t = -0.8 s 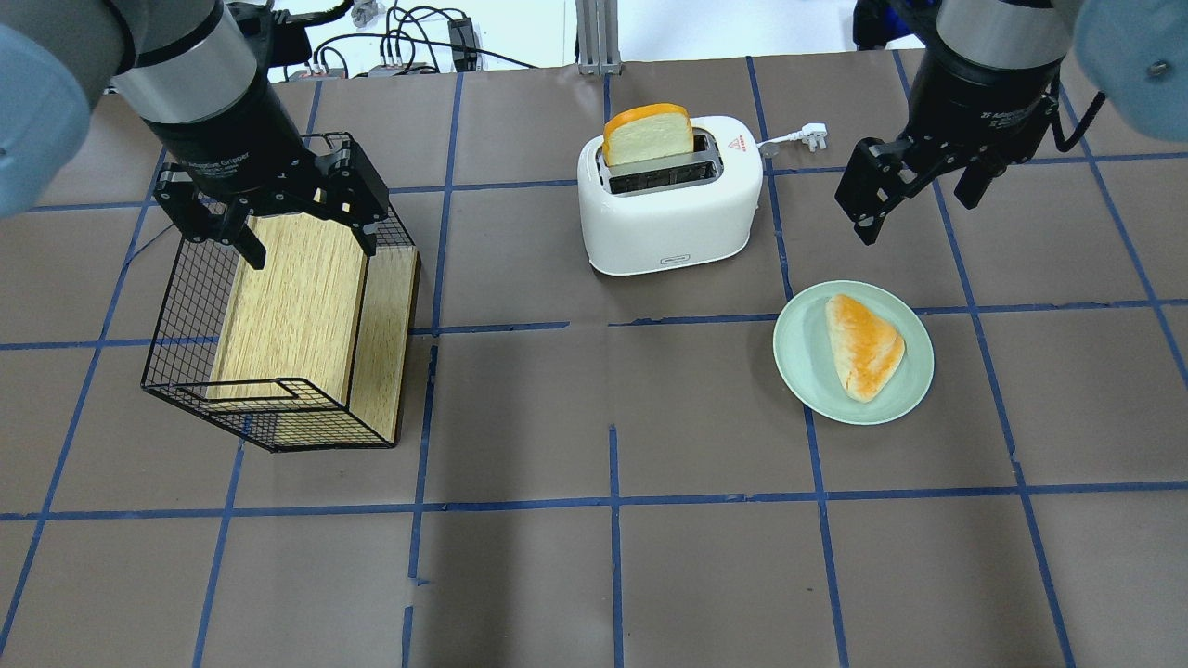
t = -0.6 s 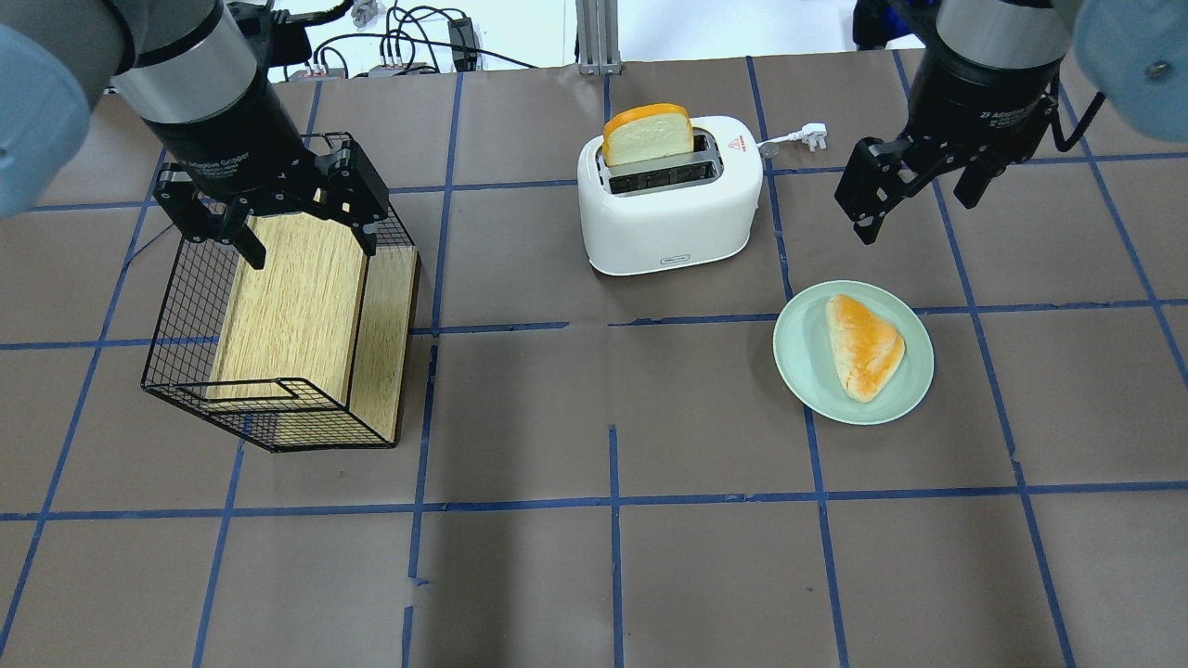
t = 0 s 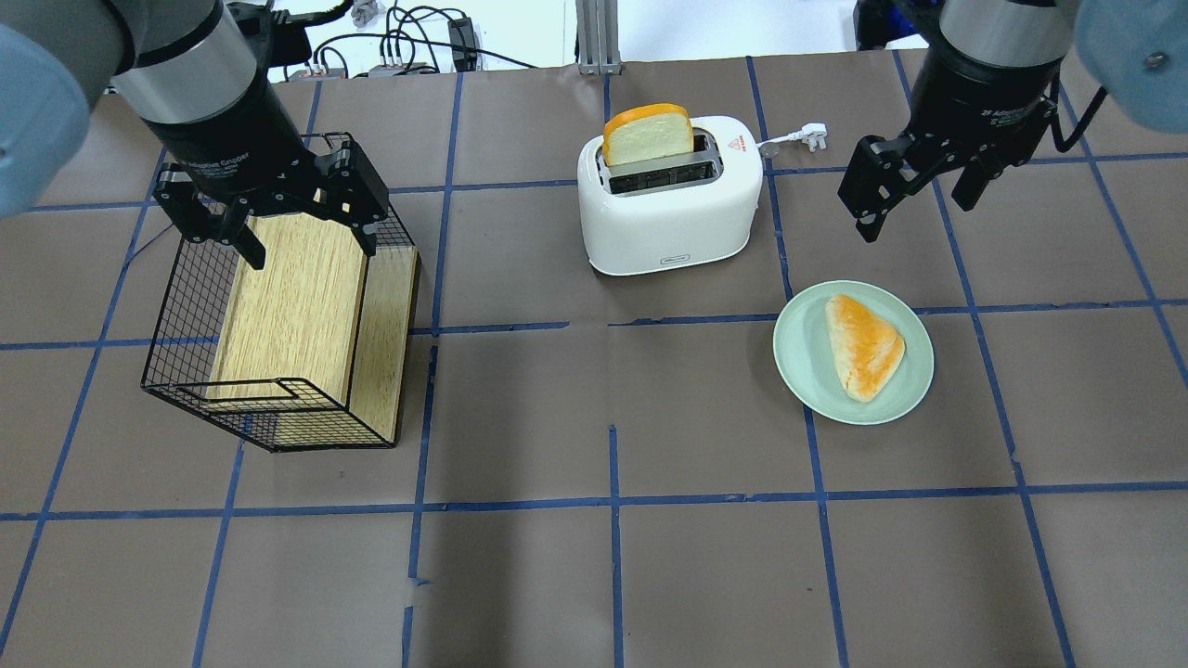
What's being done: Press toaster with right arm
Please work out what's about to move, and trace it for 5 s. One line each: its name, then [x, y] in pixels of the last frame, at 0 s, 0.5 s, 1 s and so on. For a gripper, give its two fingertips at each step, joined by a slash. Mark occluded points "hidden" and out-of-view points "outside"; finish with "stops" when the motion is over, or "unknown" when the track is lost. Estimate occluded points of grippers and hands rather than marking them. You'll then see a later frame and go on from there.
right gripper: [869, 238]/[963, 206] [894, 193]/[932, 183] [875, 139]/[884, 141] [832, 139]/[839, 143] [809, 141]/[816, 145] [791, 144]/[798, 147] [782, 147]/[790, 151] [774, 150]/[782, 154] stops

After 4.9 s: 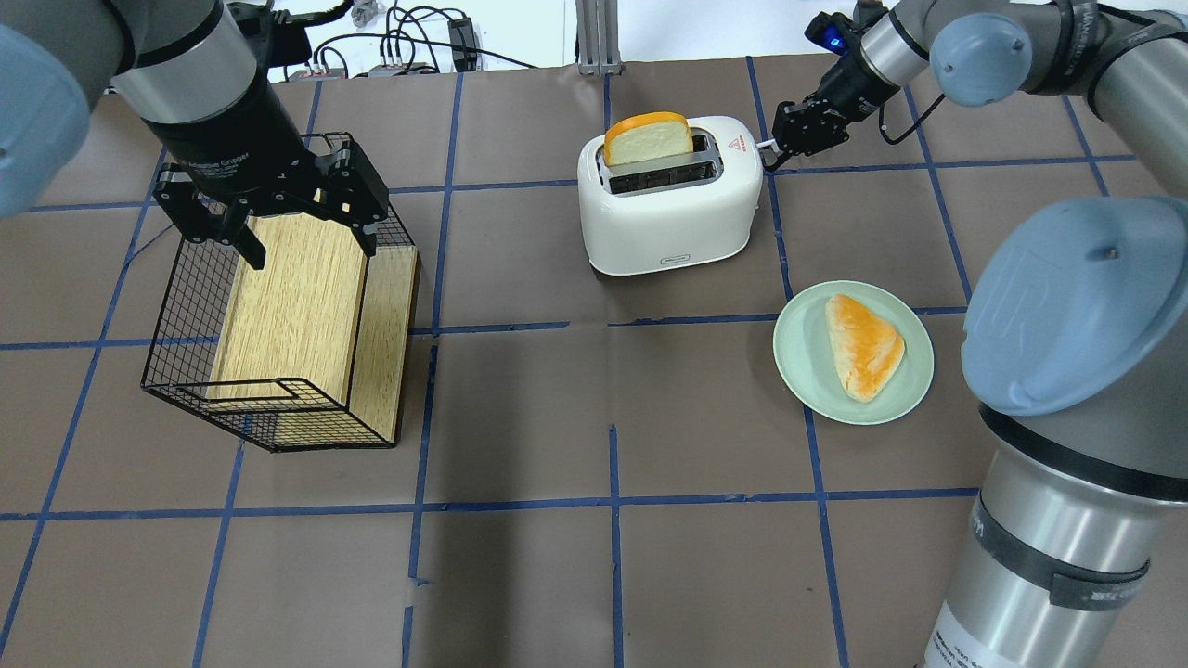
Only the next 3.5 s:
right gripper: [767, 163]/[774, 167] [782, 129]/[789, 132] [802, 104]/[840, 92] [824, 80]/[897, 52] [828, 87]/[923, 67] [853, 196]/[951, 171] [859, 215]/[962, 192] [863, 225]/[969, 204]

